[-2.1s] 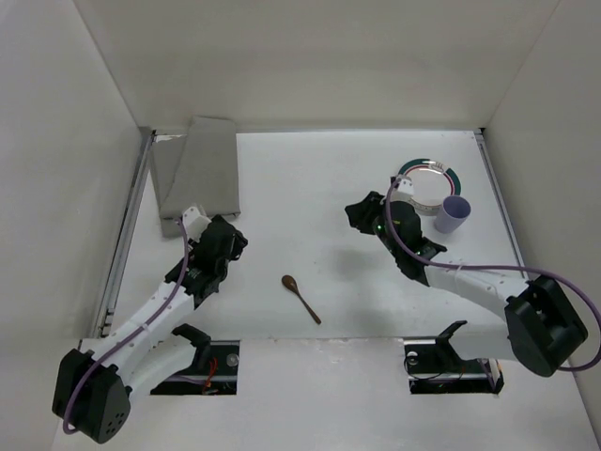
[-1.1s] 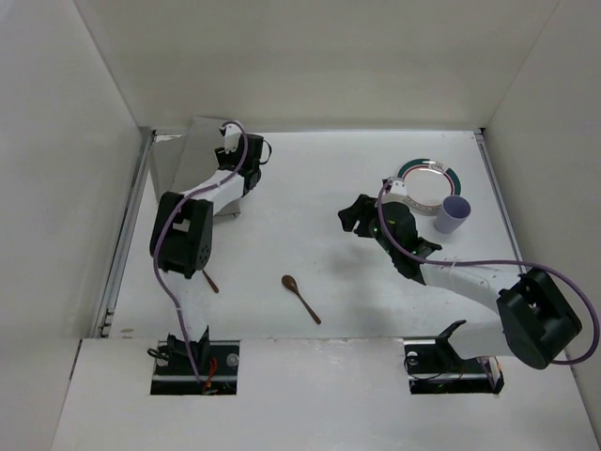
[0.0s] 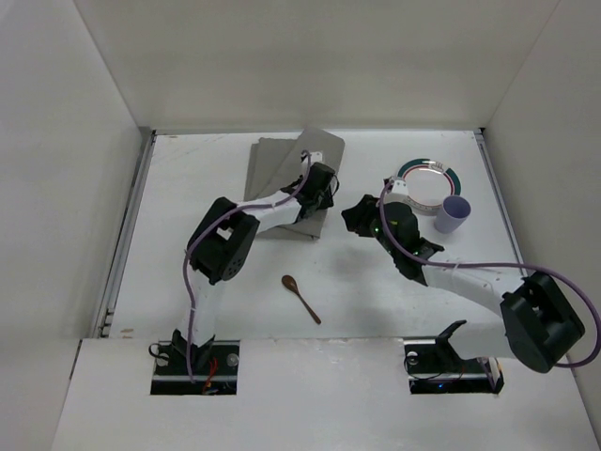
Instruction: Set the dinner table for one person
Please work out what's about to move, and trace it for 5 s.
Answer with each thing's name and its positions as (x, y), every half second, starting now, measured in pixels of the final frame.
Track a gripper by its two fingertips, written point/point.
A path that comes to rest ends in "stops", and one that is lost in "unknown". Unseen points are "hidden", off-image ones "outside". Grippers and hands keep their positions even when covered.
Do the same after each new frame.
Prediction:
grey cloth placemat: (292, 187) (293, 187) (293, 187) (293, 187) (293, 187) (292, 187) (285, 191) (288, 194) (303, 193) (303, 198) (304, 210)
robot's left gripper: (319, 199)/(328, 198) (246, 209)/(256, 201) (213, 251)/(220, 240) (218, 257)/(224, 246) (220, 255)/(226, 245) (227, 253)/(235, 241) (236, 246)/(246, 235) (238, 243)/(246, 233) (243, 234)/(245, 232) (237, 238)/(238, 236) (219, 253)/(227, 245)
robot's right gripper: (344, 211)/(354, 212) (297, 217)/(311, 213) (245, 210)/(264, 201) (243, 212)/(258, 204) (253, 210)/(257, 207) (254, 195)/(254, 195) (280, 165)/(280, 165) (327, 187)/(327, 187) (392, 209)/(392, 209) (394, 228)/(394, 228) (378, 226)/(399, 235)

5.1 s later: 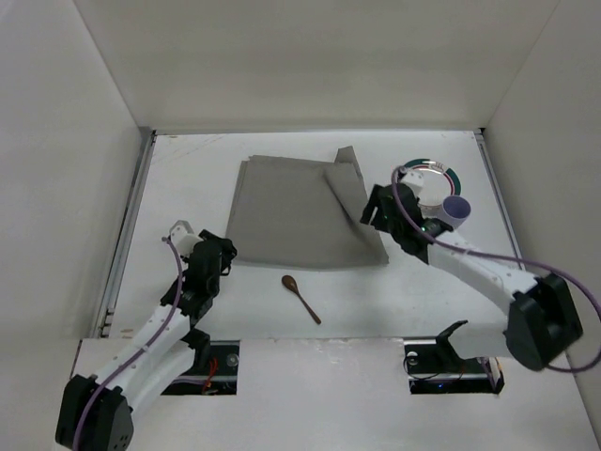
robot's left gripper: (219, 249)/(228, 240) (235, 218)/(246, 209) (228, 228)/(235, 219) (219, 234)/(230, 223) (221, 267)/(232, 251) (224, 261)/(229, 250) (228, 254)/(229, 251) (222, 253)/(223, 250) (215, 253)/(216, 251) stops
robot's right gripper: (366, 211)/(388, 217) (356, 192)/(368, 193) (384, 178)/(387, 179) (381, 215)/(399, 222) (382, 242)/(403, 253) (377, 247)/(393, 263) (378, 238)/(387, 256) (369, 236)/(375, 251) (357, 248)/(365, 266) (358, 271)/(370, 291) (365, 264)/(365, 265)

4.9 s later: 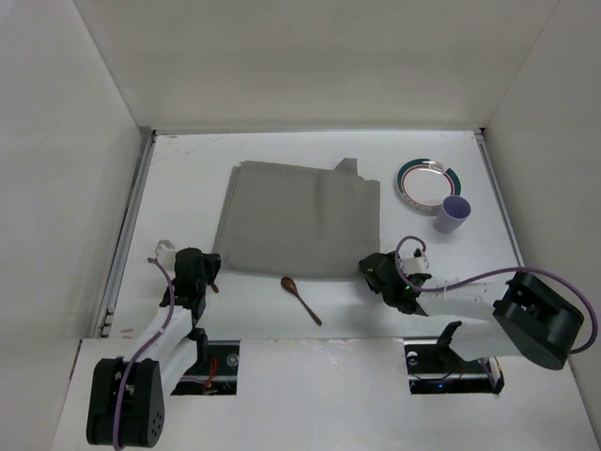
grey cloth placemat: (300, 220) (305, 198) (306, 190) (300, 171) (295, 154) (299, 202) (305, 218) stops
robot's left gripper: (215, 257)/(217, 254) (209, 209)/(210, 207) (197, 135)/(198, 133) (207, 120)/(208, 117) (211, 183)/(212, 181) (213, 240)/(214, 238) (202, 243)/(208, 232) (231, 199)/(240, 193) (230, 187)/(239, 182) (233, 191)/(237, 190) (234, 179)/(237, 178)
robot's right gripper: (363, 264)/(366, 270) (380, 218)/(380, 218) (415, 151)/(416, 152) (382, 123)/(382, 123) (375, 158)/(375, 158) (366, 234)/(366, 234) (378, 234)/(393, 244) (381, 210)/(389, 214) (370, 210)/(382, 216) (362, 209)/(375, 215) (359, 209)/(375, 216)

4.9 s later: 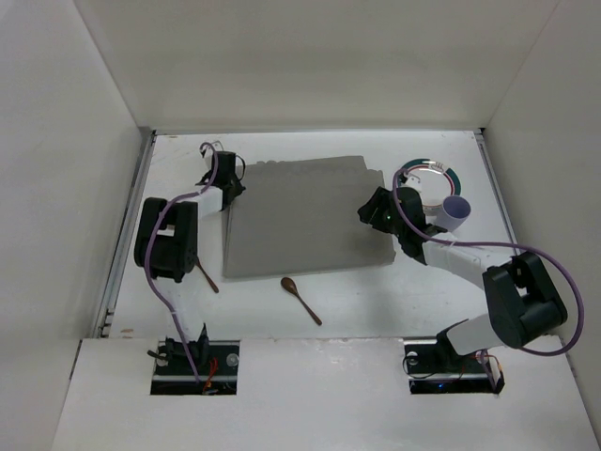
grey cloth placemat: (305, 218) (300, 211) (294, 215) (294, 215) (295, 214) (294, 211) (295, 211) (297, 213) (306, 222) stops
robot's left gripper: (233, 188)/(236, 187) (218, 164)/(220, 163) (206, 196)/(215, 189) (218, 209)/(229, 201) (218, 242)/(227, 234) (221, 241)/(231, 233) (253, 248)/(263, 243) (241, 253)/(250, 247) (237, 263)/(246, 257) (247, 260)/(256, 255) (276, 233)/(281, 232)
robot's right gripper: (360, 210)/(374, 216) (358, 207)/(375, 214) (361, 200)/(379, 208) (365, 185)/(381, 193) (367, 172)/(367, 172) (378, 181)/(390, 188) (376, 241)/(392, 249) (379, 248)/(379, 248) (388, 257)/(396, 264) (397, 254)/(399, 254) (464, 195)/(478, 208)

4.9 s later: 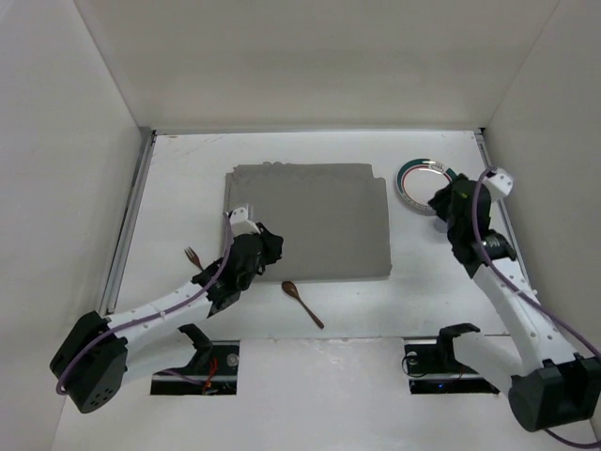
purple cup: (453, 214) (452, 214) (452, 206) (380, 174) (355, 169) (354, 173) stops
green-rimmed white plate: (428, 185) (428, 185) (428, 185) (428, 185) (428, 185) (428, 185) (428, 185) (428, 185) (426, 183) (444, 157) (346, 175)
robot's left gripper: (277, 238)/(281, 237) (268, 239)/(276, 237) (264, 237)/(273, 235) (243, 234)/(252, 229) (242, 236)/(251, 230) (243, 236)/(252, 231) (243, 236)/(252, 231) (245, 237)/(254, 231) (247, 237)/(256, 232) (248, 238)/(257, 233) (241, 235)/(250, 230)
robot's right gripper: (440, 192)/(453, 203) (465, 206)/(477, 217) (471, 210)/(472, 210) (396, 163)/(396, 163) (370, 162)/(371, 162) (362, 166)/(376, 168) (393, 153)/(405, 158) (443, 212)/(448, 221) (439, 204)/(442, 211) (455, 198)/(455, 198) (380, 165)/(380, 166)

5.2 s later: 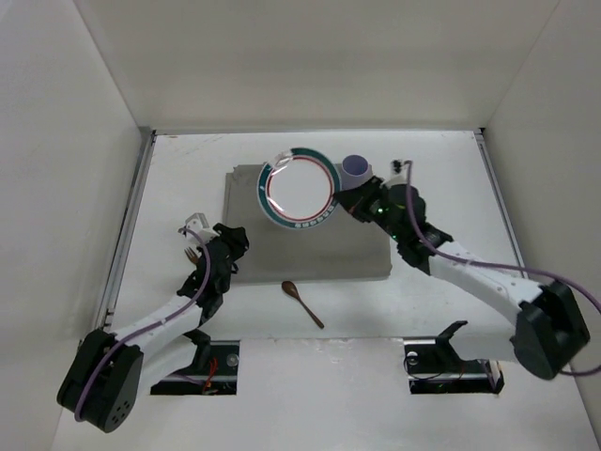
green-rimmed white plate: (299, 188) (291, 221) stops
wooden spoon: (301, 303) (301, 303) (301, 303) (301, 303) (302, 303) (313, 274) (328, 234) (345, 231) stops
robot's left gripper: (233, 233)/(241, 227) (230, 237)/(239, 231) (232, 239)/(241, 233) (233, 239)/(242, 233) (232, 238)/(241, 232) (227, 234)/(235, 228) (228, 236)/(236, 230) (230, 238)/(238, 232) (228, 240)/(237, 234) (202, 244)/(213, 236) (194, 271)/(204, 263)
robot's right gripper: (336, 193)/(336, 193) (321, 222)/(321, 222) (320, 221)/(328, 227) (307, 271)/(312, 269) (300, 302)/(310, 296) (303, 298)/(303, 298) (338, 224)/(338, 224) (347, 229)/(348, 229) (344, 224)/(355, 226) (350, 215)/(351, 215) (348, 226)/(353, 226)

